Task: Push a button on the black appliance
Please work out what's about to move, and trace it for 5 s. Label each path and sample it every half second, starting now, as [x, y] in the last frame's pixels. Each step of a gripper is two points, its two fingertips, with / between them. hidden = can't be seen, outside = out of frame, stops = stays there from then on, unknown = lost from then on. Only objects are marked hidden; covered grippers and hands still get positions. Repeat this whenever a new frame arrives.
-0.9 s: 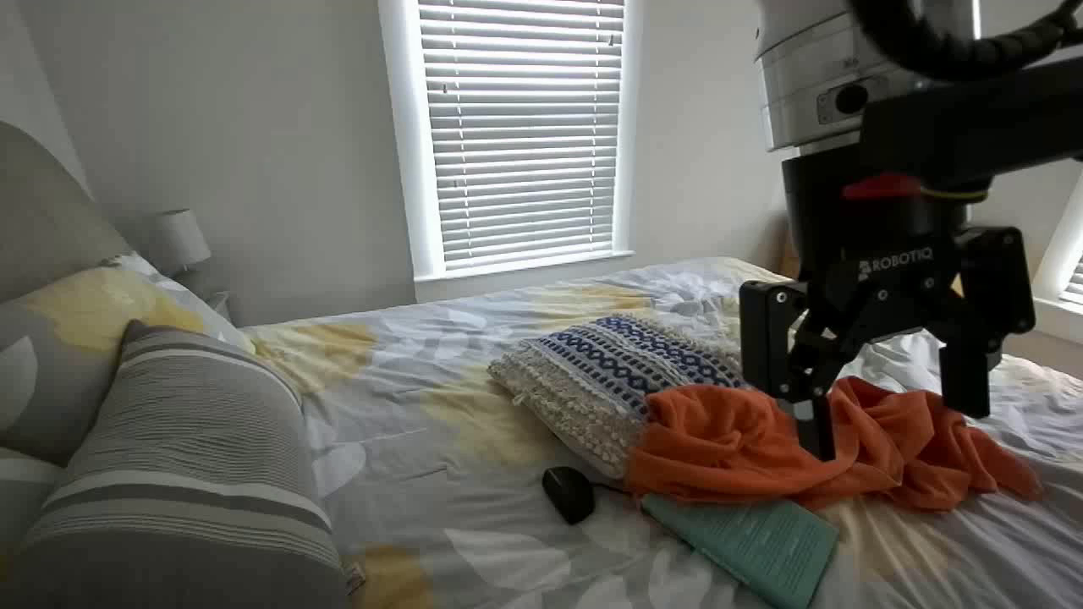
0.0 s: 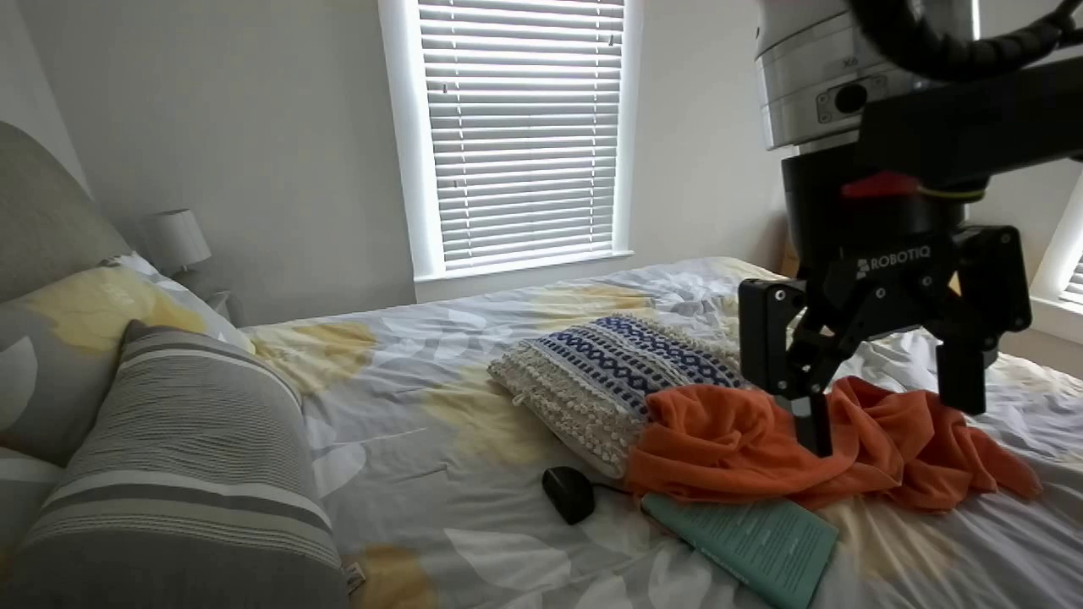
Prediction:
gripper: [955, 405]/[821, 443] [812, 351]/[721, 363] [709, 351]/[645, 361] [642, 388]/[586, 399] [627, 399]/[572, 406] [626, 395]/[571, 402] [610, 414]/[569, 419] [587, 433]/[576, 433] [575, 453]/[575, 453] stops

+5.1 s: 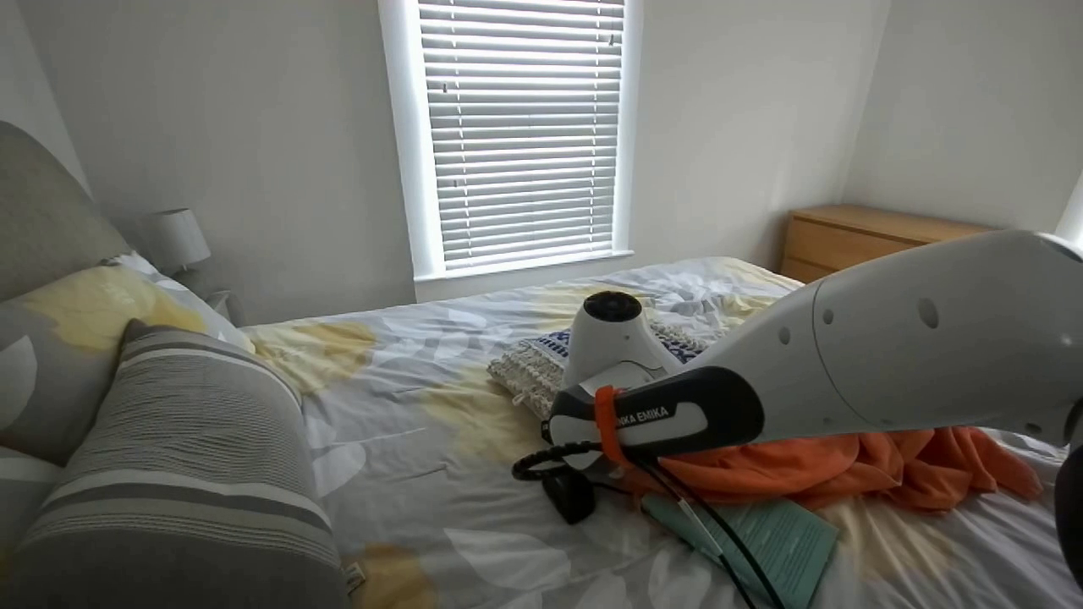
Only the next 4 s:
gripper: [574, 458]/[573, 458] [571, 461]/[570, 461] [571, 467]/[571, 467] [573, 468]/[572, 468] [572, 472]/[571, 472] [568, 464]/[567, 464] [568, 429]/[540, 434] [572, 413]/[514, 419] [603, 420]/[539, 422]

